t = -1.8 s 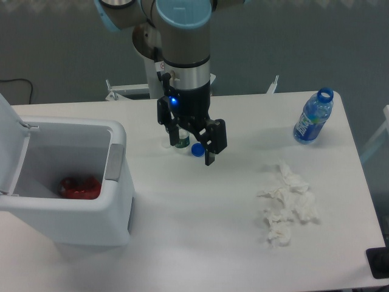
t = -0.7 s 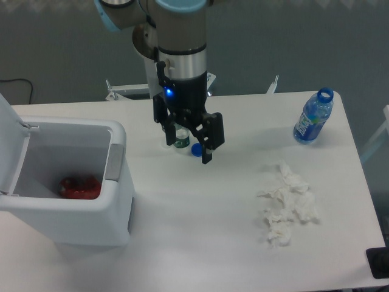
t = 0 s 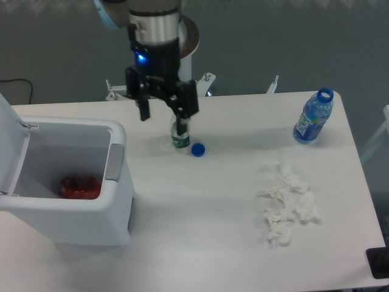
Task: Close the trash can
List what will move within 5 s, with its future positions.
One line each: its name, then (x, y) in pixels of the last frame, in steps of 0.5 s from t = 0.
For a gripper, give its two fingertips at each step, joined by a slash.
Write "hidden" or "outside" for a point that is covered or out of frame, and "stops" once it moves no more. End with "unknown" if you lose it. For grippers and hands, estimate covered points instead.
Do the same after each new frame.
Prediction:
white trash can lid: (7, 141) (7, 141) (7, 141) (7, 141) (7, 141) (7, 141) (7, 141) (7, 141) (7, 140) (7, 134) (18, 139)
gripper: (182, 132)/(147, 119) (136, 104)/(99, 94) (104, 76)/(59, 67) (51, 57)/(0, 39) outside outside outside outside outside outside outside

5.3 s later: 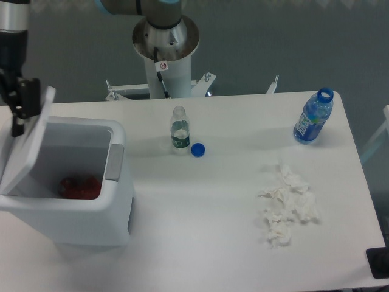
white trash can lid: (27, 143) (36, 150) (40, 153) (40, 152) (45, 154) (49, 156) (53, 158) (55, 159) stops
gripper: (12, 135)/outside (48, 136)/(5, 119) (70, 138)/(28, 124) (91, 139)/(49, 130) (118, 143)/(73, 136) (124, 155)/(80, 148) (133, 161)/(89, 154) (141, 165)/(97, 158) (141, 167)/(98, 161) (142, 169)/(98, 162) (143, 173)/(100, 166)

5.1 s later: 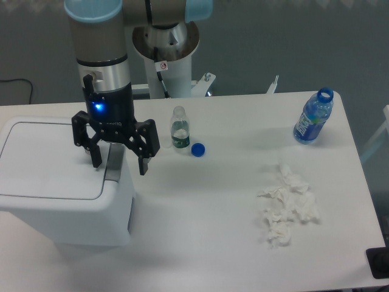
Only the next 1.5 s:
gripper: (143, 173)/(100, 166) (144, 171)/(100, 164) (178, 162)/(133, 159) (256, 157)/(212, 152)

